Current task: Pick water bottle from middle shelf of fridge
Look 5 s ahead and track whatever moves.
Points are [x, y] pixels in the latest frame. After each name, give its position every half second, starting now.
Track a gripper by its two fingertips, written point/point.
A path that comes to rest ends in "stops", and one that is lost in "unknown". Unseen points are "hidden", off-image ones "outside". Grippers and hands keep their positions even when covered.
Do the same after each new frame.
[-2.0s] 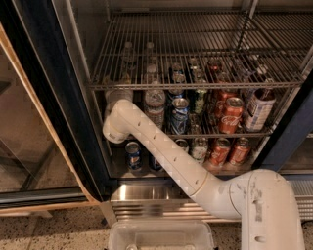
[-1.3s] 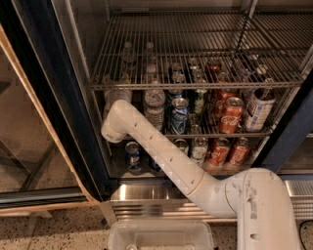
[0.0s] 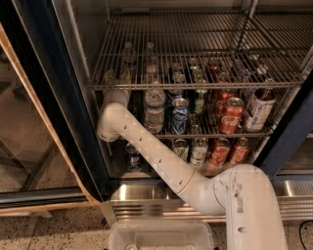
robot gripper with yellow fingers: [110, 71]/[128, 70] [114, 69]/[131, 69] [115, 69]/[133, 69] [111, 70]/[137, 70] [110, 70]/[138, 69] [112, 69]/[136, 68] [114, 67]/[136, 66] [115, 64]/[137, 64] [115, 61]/[136, 61] [114, 61]/[136, 60] [115, 60]/[139, 59]

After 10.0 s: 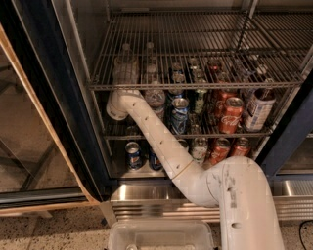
clear plastic water bottle: [128, 66] [126, 69] [123, 80] [118, 83] [116, 85] [116, 87] [115, 88] [117, 90] [119, 92] [120, 94] [119, 99]
robot gripper with yellow fingers: [118, 58]/[136, 58] [116, 59]/[134, 59] [112, 69]/[131, 69] [107, 72]/[127, 71] [105, 73]/[125, 73] [104, 75]/[124, 75] [104, 77]/[124, 76] [106, 78]/[126, 78] [108, 80]/[129, 80] [108, 82]/[129, 82] [107, 88]/[129, 88]

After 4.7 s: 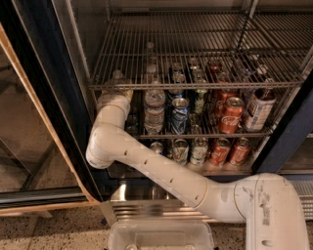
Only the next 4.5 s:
clear plastic water bottle: [120, 94] [119, 102] [119, 106] [118, 109] [116, 111] [115, 112] [115, 114] [118, 116] [120, 119] [122, 120]
robot gripper with yellow fingers: [108, 82]/[130, 82] [107, 91]/[129, 91] [106, 95]/[129, 95] [105, 98]/[128, 98] [102, 100]/[126, 100] [100, 102]/[125, 102] [100, 104]/[126, 104] [103, 105]/[130, 105] [105, 106]/[134, 106] [107, 107]/[136, 107]

